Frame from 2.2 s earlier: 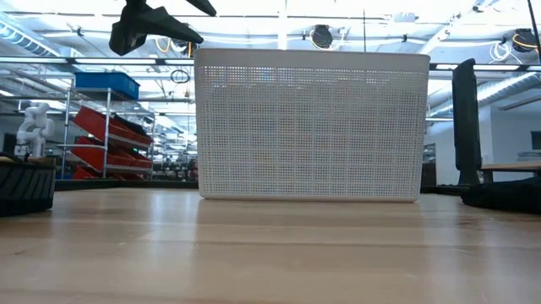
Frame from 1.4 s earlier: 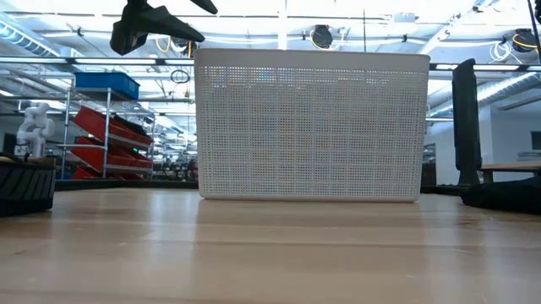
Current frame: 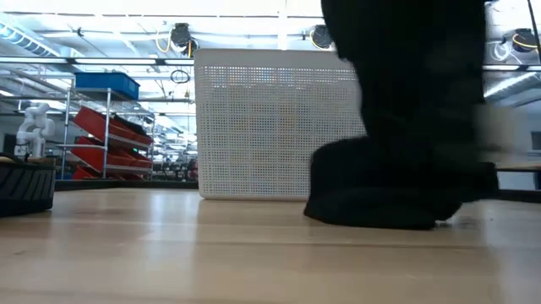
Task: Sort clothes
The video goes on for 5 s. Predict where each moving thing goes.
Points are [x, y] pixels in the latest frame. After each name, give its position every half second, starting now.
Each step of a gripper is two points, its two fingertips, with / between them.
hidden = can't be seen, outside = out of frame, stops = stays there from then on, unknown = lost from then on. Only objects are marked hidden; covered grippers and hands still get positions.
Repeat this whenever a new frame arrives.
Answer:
black Puma boxers with white tag: [406, 106] [415, 109] [423, 113] [389, 118] [325, 124] [292, 127] [288, 126] [274, 120] [257, 108] [249, 85] [232, 88]

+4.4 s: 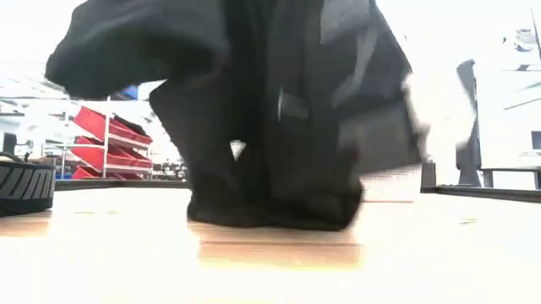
black Puma boxers with white tag: [254, 84] [232, 89] [232, 86] [230, 84] [232, 86] [234, 87] [243, 86] [281, 70] [315, 69] [334, 112] [309, 149]
robot's left gripper: outside outside outside outside outside outside outside outside outside outside [242, 48]/[243, 45]
robot's right gripper: outside outside outside [440, 38]/[425, 72] [419, 22]/[397, 61] [367, 13]/[356, 48] [342, 43]/[342, 44] outside outside outside outside

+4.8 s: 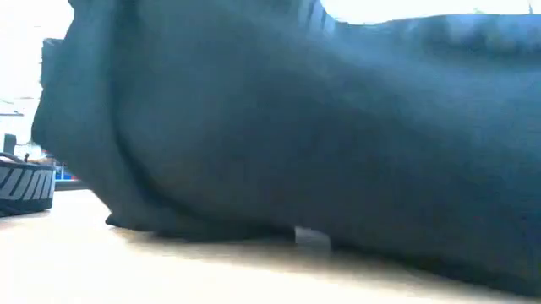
black Puma boxers with white tag: [309, 135] [311, 171] [313, 207] [337, 210] [362, 214] [382, 205] [369, 188] [349, 184] [339, 188] [329, 193] [327, 195]
robot's left gripper: outside [241, 96]/[242, 93] [194, 169]/[221, 139] [180, 91]/[203, 60] [183, 64]/[204, 29] [184, 64]/[203, 29] [188, 60]/[207, 26] [189, 59]/[208, 24] stops
robot's right gripper: outside outside outside [538, 199]/[534, 209] outside outside [375, 61]/[375, 61] [267, 113]/[267, 113] [236, 146]/[241, 156] [314, 88]/[327, 107] [330, 125]/[347, 143]

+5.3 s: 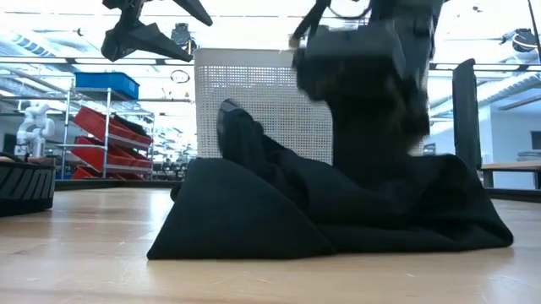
black Puma boxers with white tag: [328, 196] [331, 203] [354, 160] [351, 97] hidden hidden hidden hidden hidden hidden hidden
robot's left gripper: [190, 57]/[209, 21] [190, 57]/[208, 21] [190, 57]/[208, 22] [193, 60]/[213, 28] [198, 59]/[218, 26] [201, 57]/[221, 23] [201, 56]/[221, 22] [203, 52]/[222, 17] [210, 26]/outside outside [79, 116]/[103, 81]
robot's right gripper: [338, 191]/[359, 197] [386, 227]/[388, 226] [376, 111]/[376, 111] [339, 36]/[339, 36] outside [296, 71]/[296, 71] [277, 110]/[277, 110] [279, 84]/[283, 90] [298, 19]/[305, 38] outside outside

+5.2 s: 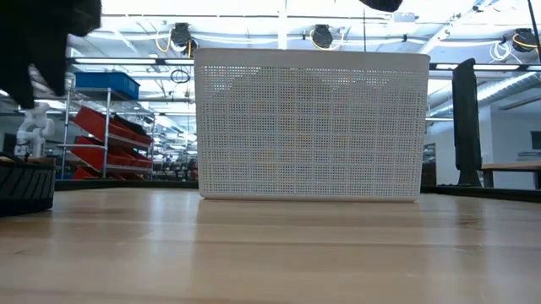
black Puma boxers: [17, 188] [17, 188] [17, 188] [17, 190] [25, 191] [46, 159] [41, 170] [35, 182] stops
robot's left gripper: [40, 112]/[70, 96] [16, 117]/[39, 107] [16, 151]/[37, 148] [14, 178]/[28, 185] [28, 180]/[29, 181] [106, 104]/[107, 103] [77, 119]/[77, 119] [76, 124]/[76, 124] [80, 124]/[81, 124] [84, 123]/[84, 123] [90, 124]/[90, 123]
robot's right gripper: outside outside outside outside outside outside outside [47, 17]/[79, 104] outside/[33, 218] outside/[41, 231] outside

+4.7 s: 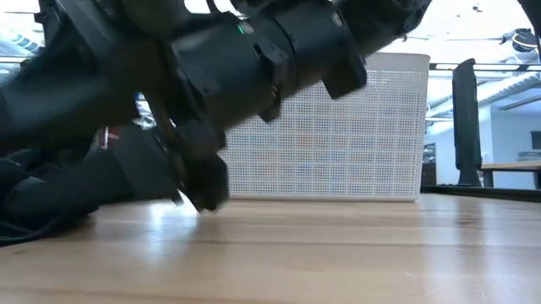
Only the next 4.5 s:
black Puma boxers: [35, 183] [35, 183] [35, 183] [98, 142] [226, 103] [256, 135] [286, 167] [315, 188] [341, 193] [367, 197]
robot's left gripper: [86, 124]/[86, 124] [91, 123]/[91, 123] [92, 123]/[92, 123] [150, 71]/[150, 70] [160, 18]/[161, 18] [86, 2]/[86, 1] [90, 112]/[90, 111] [130, 128]/[140, 123] [154, 69]/[177, 47] [142, 66]/[164, 43]
robot's right gripper: outside/[30, 221] outside/[1, 217] outside [179, 78]/[179, 78] outside outside [523, 27]/[523, 27] outside outside outside

